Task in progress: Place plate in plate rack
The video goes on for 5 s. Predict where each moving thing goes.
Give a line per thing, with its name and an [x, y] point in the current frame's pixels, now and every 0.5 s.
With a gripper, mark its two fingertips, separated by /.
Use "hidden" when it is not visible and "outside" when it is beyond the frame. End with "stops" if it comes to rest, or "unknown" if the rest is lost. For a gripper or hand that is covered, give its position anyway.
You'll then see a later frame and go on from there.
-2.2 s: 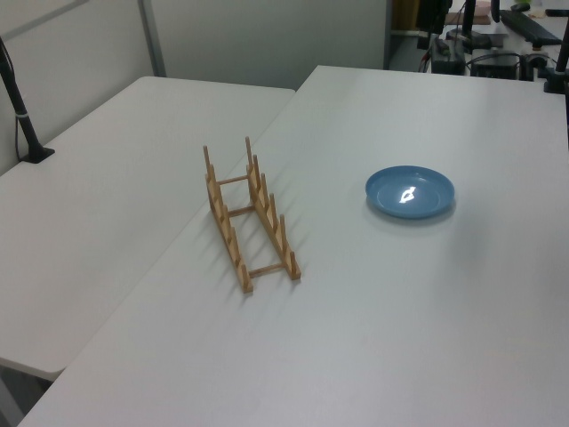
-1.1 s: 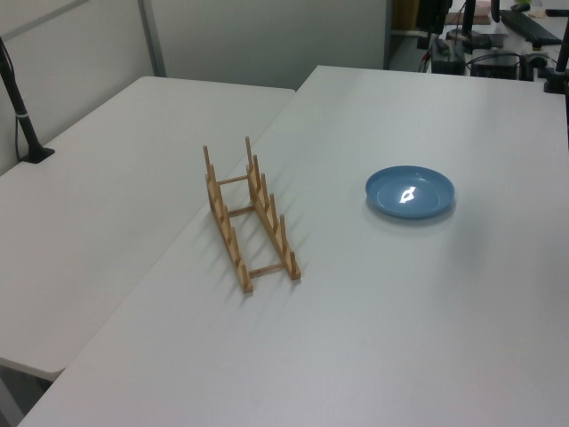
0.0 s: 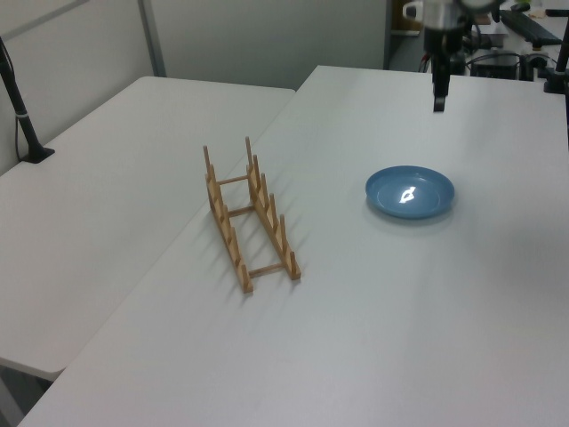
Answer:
blue plate: [410, 192] [410, 192] [413, 188] [419, 187] [422, 193] [414, 190] [384, 154] [341, 84] [290, 106] [258, 175] [248, 190]
gripper: [438, 94]/[438, 111] [430, 141]/[429, 159] [434, 161]/[433, 172] [433, 171]/[432, 174] [431, 172]/[430, 177] [425, 173]/[425, 175] [392, 118]/[391, 119] [351, 49]/[351, 50] [313, 56]/[312, 58] [286, 130]/[285, 132] [279, 145]/[277, 148]

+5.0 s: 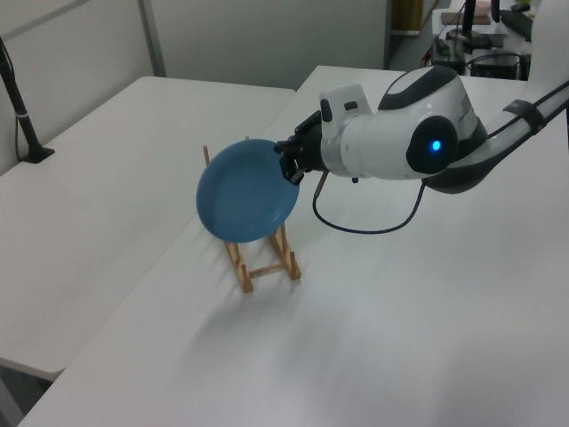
blue plate: [248, 190] [244, 192] [248, 211] [255, 218] [256, 217] [254, 211] [249, 200] [250, 200] [252, 214] [257, 220] [257, 220]
gripper: [279, 147]/[278, 149] [277, 149]/[275, 151] [280, 168]/[279, 170] [286, 176]/[285, 178] [286, 174]/[285, 177] [286, 170]/[285, 173] [282, 160]/[281, 162] [282, 160]/[281, 162] [283, 174]/[282, 176] [289, 164]/[276, 185] [312, 141]/[284, 175]

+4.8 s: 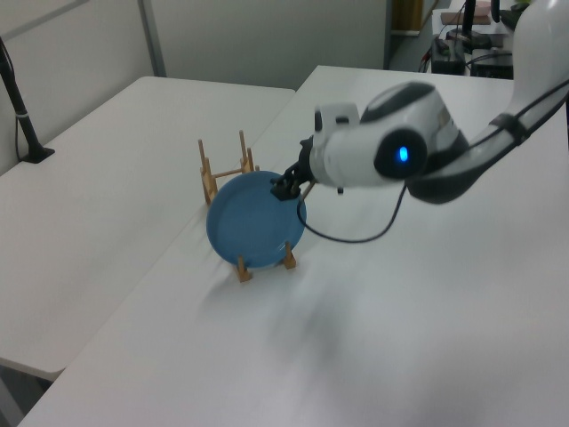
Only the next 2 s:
gripper: [302, 148]/[274, 182] [343, 119]/[309, 144] [413, 78]/[382, 95] [446, 58]/[424, 73] [446, 37]/[441, 48]

